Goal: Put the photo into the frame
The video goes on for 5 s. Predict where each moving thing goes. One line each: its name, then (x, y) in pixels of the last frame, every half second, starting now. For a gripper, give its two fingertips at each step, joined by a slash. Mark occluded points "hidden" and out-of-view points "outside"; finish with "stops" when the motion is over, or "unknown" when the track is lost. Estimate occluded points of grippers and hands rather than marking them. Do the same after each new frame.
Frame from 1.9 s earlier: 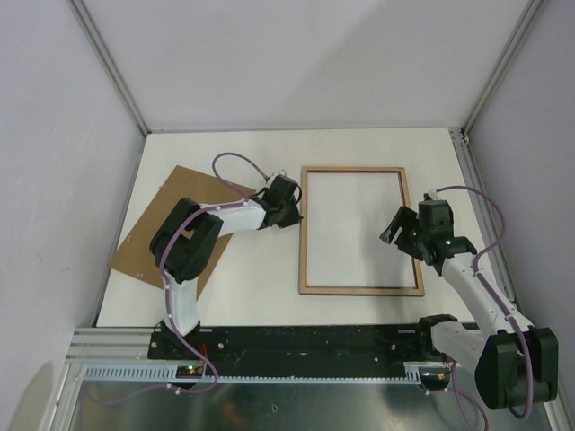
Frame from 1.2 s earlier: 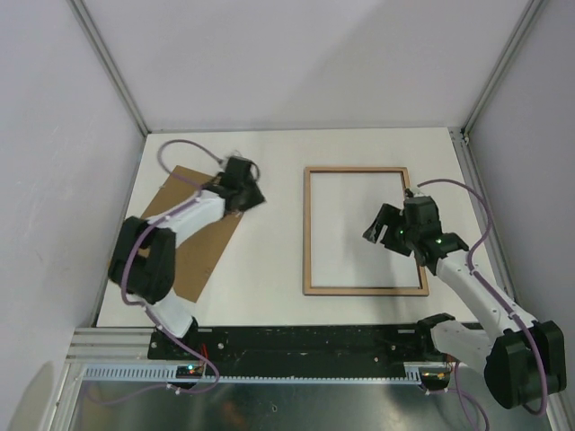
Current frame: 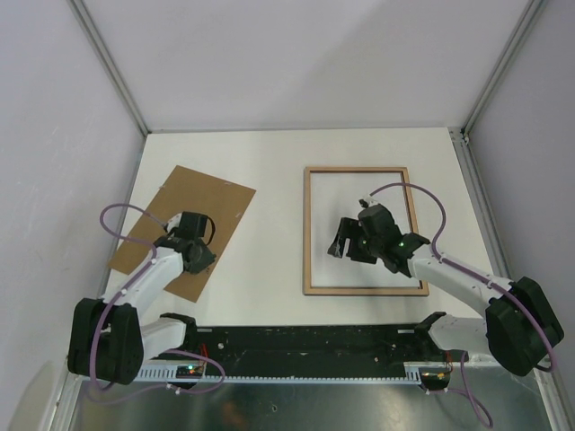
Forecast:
brown backing board: (183, 232) (183, 232) (187, 231) (196, 230) (203, 231) (203, 231) (203, 231) (205, 233) (209, 236) (217, 239) (223, 241)
robot's left gripper: (203, 266)/(207, 263) (201, 271)/(205, 268) (204, 271)/(207, 269) (220, 263)/(222, 262) (246, 256)/(248, 255) (243, 255)/(249, 253) (243, 254)/(249, 253) (248, 252)/(248, 252) (256, 255)/(256, 255) (266, 259)/(266, 259) (272, 257)/(272, 257)
robot's right gripper: (329, 251)/(350, 255) (328, 252)/(349, 256) (328, 252)/(349, 256) (329, 251)/(350, 255) (332, 250)/(353, 254) (332, 248)/(353, 253) (332, 248)/(353, 253) (331, 248)/(352, 252) (311, 249)/(329, 253) (285, 235)/(301, 240) (265, 231)/(279, 237)

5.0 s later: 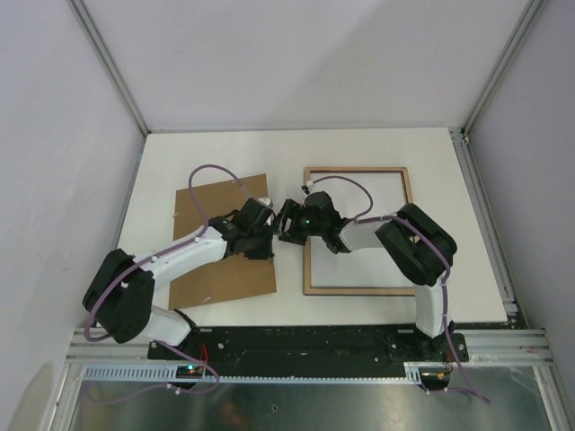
brown backing board: (223, 241) (225, 242) (231, 236) (298, 219) (409, 191) (419, 201) (420, 199) (385, 196) (343, 208) (323, 222) (316, 227)
wooden picture frame: (362, 230) (362, 230) (362, 230) (362, 230) (362, 230) (362, 230) (362, 230) (342, 239) (317, 245) (311, 247) (311, 247)
robot's left gripper: (272, 257)/(272, 257) (274, 258)/(274, 258) (265, 237)/(283, 236) (211, 159)/(228, 150) (256, 197)/(269, 192) (301, 219)/(312, 219) (303, 225)/(309, 225) (293, 229)/(296, 229) (255, 241)/(258, 241) (252, 236)/(262, 235) (242, 232)/(247, 230)
robot's right gripper: (265, 231)/(279, 237) (250, 235)/(257, 238) (251, 230)/(251, 230) (307, 187)/(307, 187) (425, 193)/(425, 193) (433, 202)/(433, 202) (432, 201)/(432, 201) (411, 193)/(411, 193) (366, 204)/(366, 204) (348, 220)/(348, 220) (342, 221)/(342, 221)

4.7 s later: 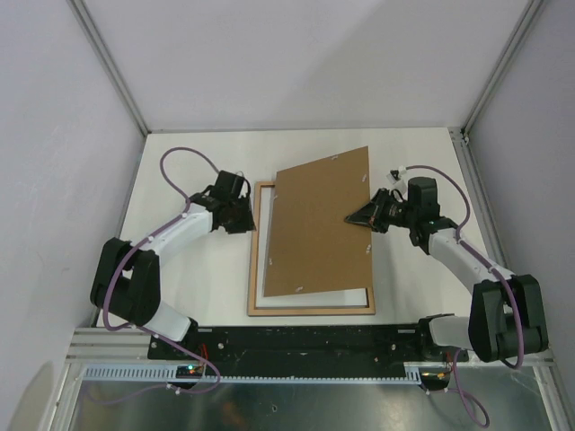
brown backing board: (318, 225) (314, 228) (310, 231) (309, 232) (314, 232) (319, 232) (318, 234) (313, 237) (309, 238) (308, 240) (312, 243)
robot's left gripper: (247, 230)/(254, 228) (242, 234)/(248, 232) (243, 204)/(251, 201) (247, 205)/(254, 202) (251, 210)/(258, 208) (246, 215)/(252, 214) (245, 227)/(249, 226) (248, 233)/(251, 232) stops
robot's right gripper: (346, 219)/(346, 219) (341, 220)/(341, 220) (340, 221)/(340, 221) (334, 223)/(334, 223) (337, 218)/(337, 218) (351, 221)/(351, 221) (345, 230)/(345, 230) (340, 229)/(340, 229) (336, 231)/(336, 231) (333, 232)/(334, 233) (340, 234)/(348, 242)

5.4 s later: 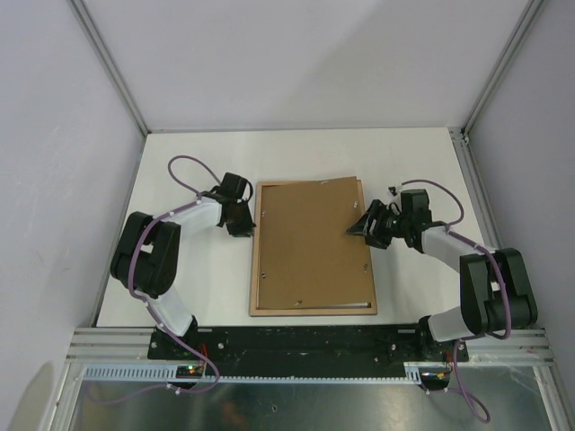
robot's left gripper: (251, 235)/(253, 234) (251, 235)/(253, 234) (249, 237)/(253, 236) (251, 250)/(263, 247) (249, 254)/(262, 251) (248, 258)/(261, 254) (250, 257)/(262, 253) (250, 257)/(262, 254) (249, 265)/(263, 262) (249, 268)/(263, 267) (254, 268)/(262, 268)
robot's right gripper: (348, 231)/(358, 239) (359, 230)/(372, 238) (358, 245)/(378, 250) (361, 262)/(382, 267) (359, 268)/(377, 272) (362, 273)/(375, 276) (367, 273)/(370, 273) stops

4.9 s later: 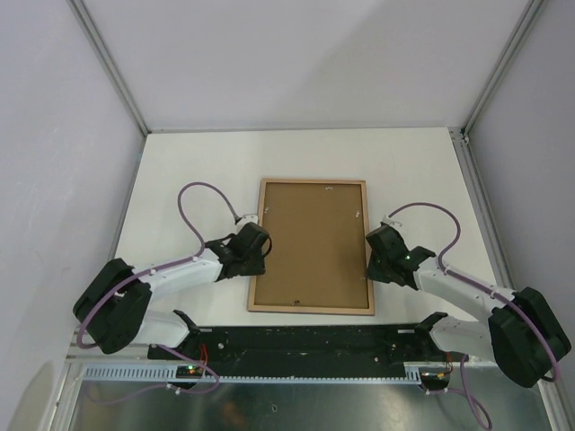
robot's right gripper: (369, 274)/(372, 274) (371, 274)/(374, 275) (373, 274)/(376, 275) (373, 273)/(376, 274) (374, 273)/(377, 273) (374, 273)/(377, 273) (374, 273)/(377, 273) (371, 270)/(382, 273) (373, 230)/(391, 237) (368, 212)/(384, 219) (362, 211)/(377, 216)

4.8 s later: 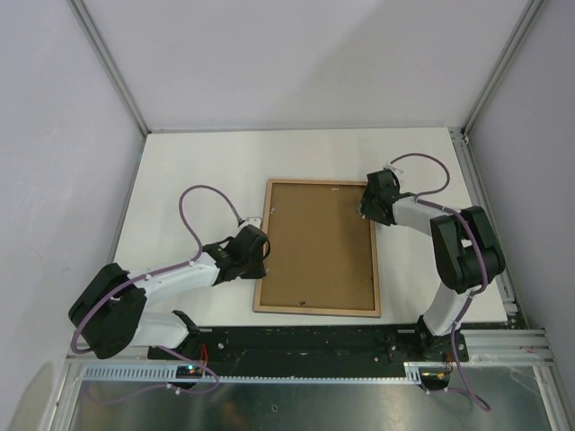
robot's left gripper: (260, 271)/(263, 271) (260, 271)/(263, 271) (259, 272)/(263, 271) (259, 272)/(262, 272) (254, 273)/(266, 273) (254, 217)/(271, 215) (257, 211)/(271, 212) (258, 213)/(269, 215) (260, 213)/(265, 214) (260, 212)/(265, 213) (255, 211)/(266, 212)
robot's right gripper: (363, 212)/(378, 218) (362, 211)/(375, 215) (366, 214)/(375, 217) (370, 217)/(374, 218) (370, 219)/(374, 220) (369, 221)/(373, 221) (367, 223)/(370, 223) stops

